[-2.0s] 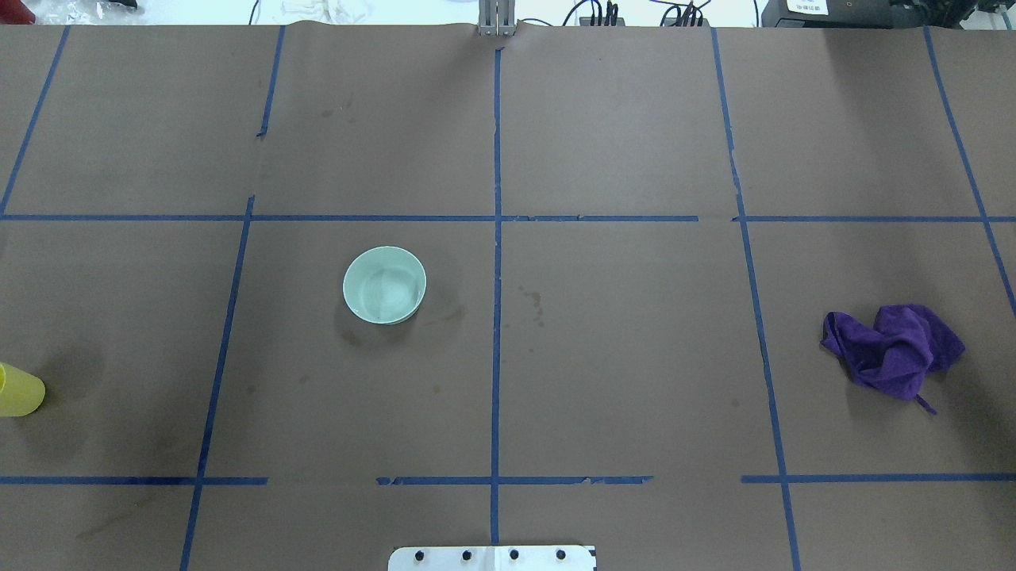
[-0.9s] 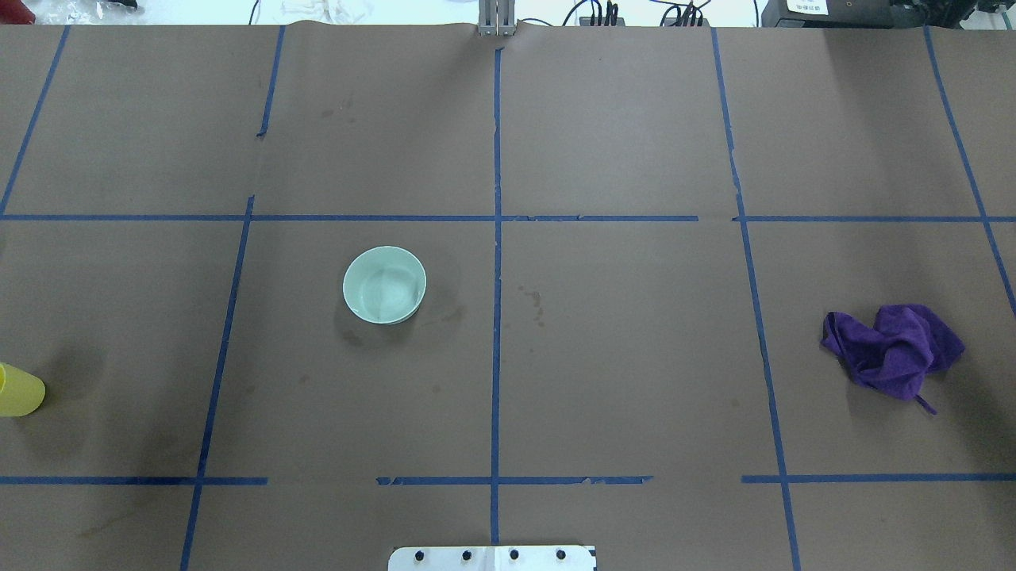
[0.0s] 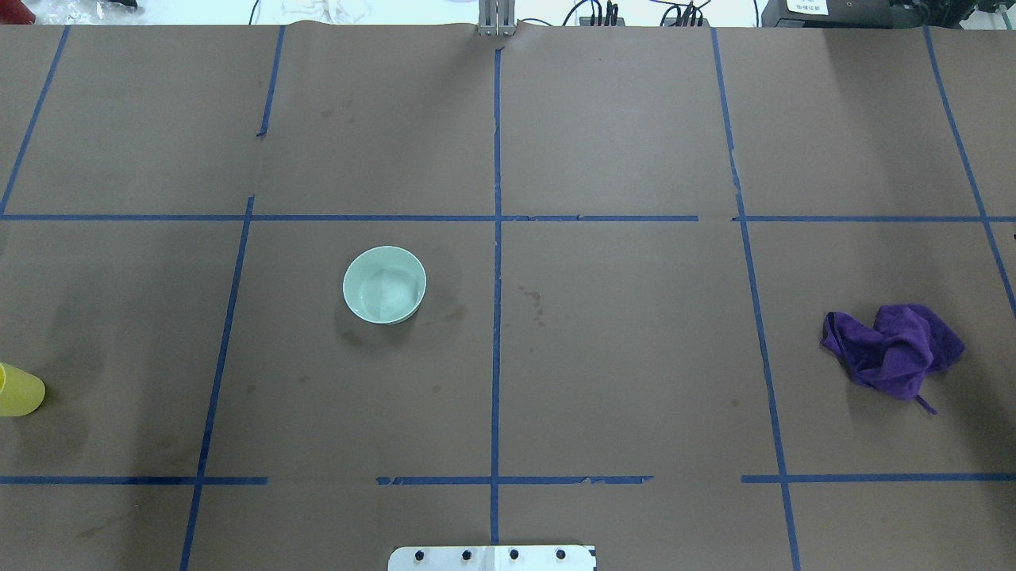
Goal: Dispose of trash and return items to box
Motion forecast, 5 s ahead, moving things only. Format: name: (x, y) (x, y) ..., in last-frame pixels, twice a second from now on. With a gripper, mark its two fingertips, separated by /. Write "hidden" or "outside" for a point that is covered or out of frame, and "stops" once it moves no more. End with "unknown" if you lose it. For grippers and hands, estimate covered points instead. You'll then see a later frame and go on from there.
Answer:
right gripper: outside outside (1010, 246)/(1014, 257) (1009, 246)/(1014, 257) (1007, 247)/(1014, 258) (1005, 248)/(1014, 260) (1001, 249)/(1014, 260) (994, 251)/(1014, 262) (987, 253)/(1014, 265) stops

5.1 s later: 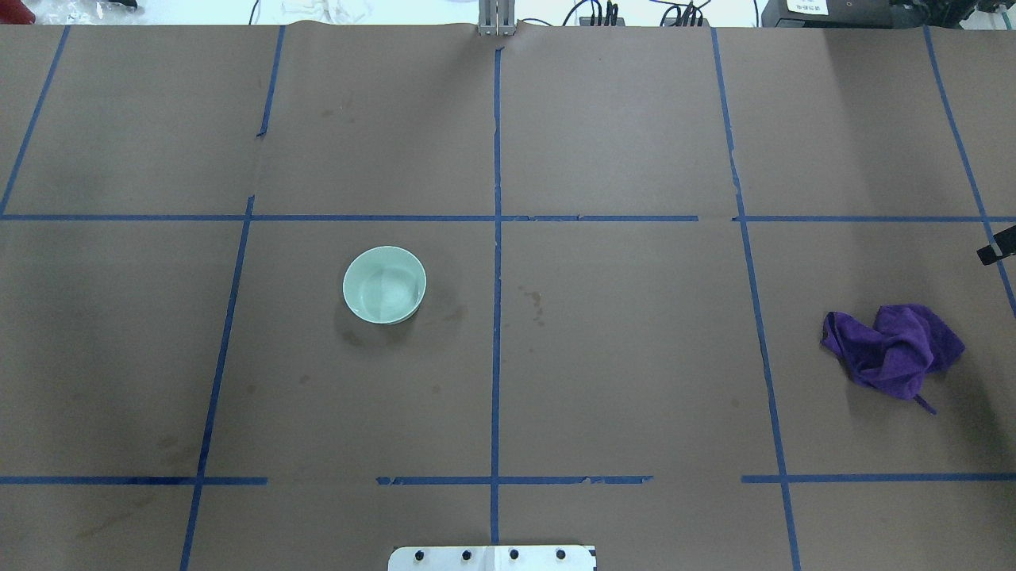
right gripper: (981, 257)/(1014, 268) (981, 257)/(1014, 268) (981, 257)/(1014, 268) (980, 257)/(1014, 268) (978, 257)/(1014, 268) (964, 257)/(1012, 265) (943, 257)/(1005, 261) (903, 299)/(968, 308) (872, 333)/(937, 341) (888, 331)/(908, 336) outside

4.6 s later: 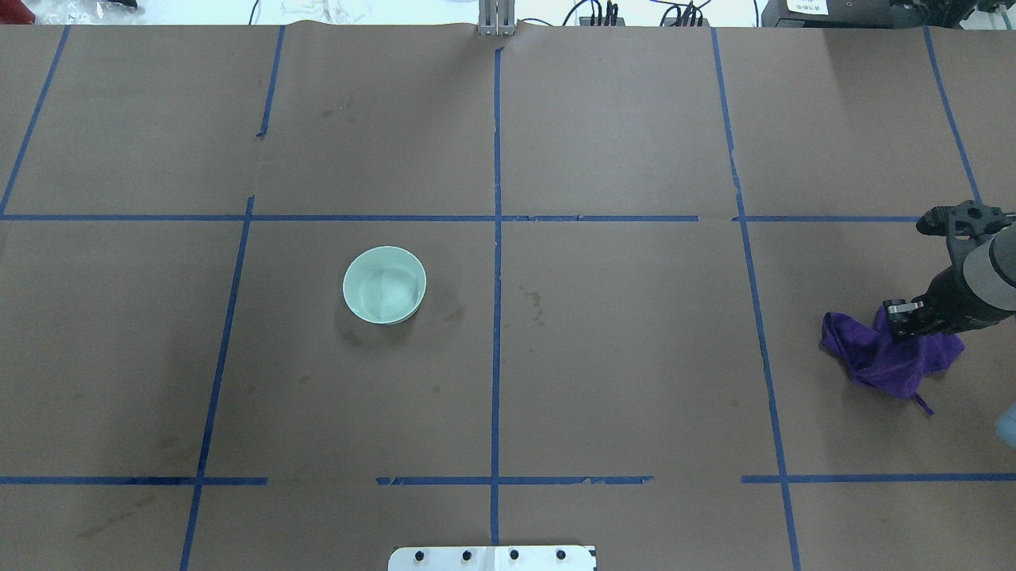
pale green bowl: (384, 285) (384, 285) (384, 285) (384, 285) (384, 285) (384, 285) (384, 285) (384, 284) (383, 282) (377, 274) (251, 190)
left gripper: outside outside (289, 232)/(225, 247) (308, 238)/(244, 254) (341, 250)/(277, 266) (360, 277)/(298, 294) (378, 304)/(318, 322) (371, 298)/(328, 311) (364, 291)/(338, 300) (351, 278)/(341, 283) (220, 186)/(210, 190)

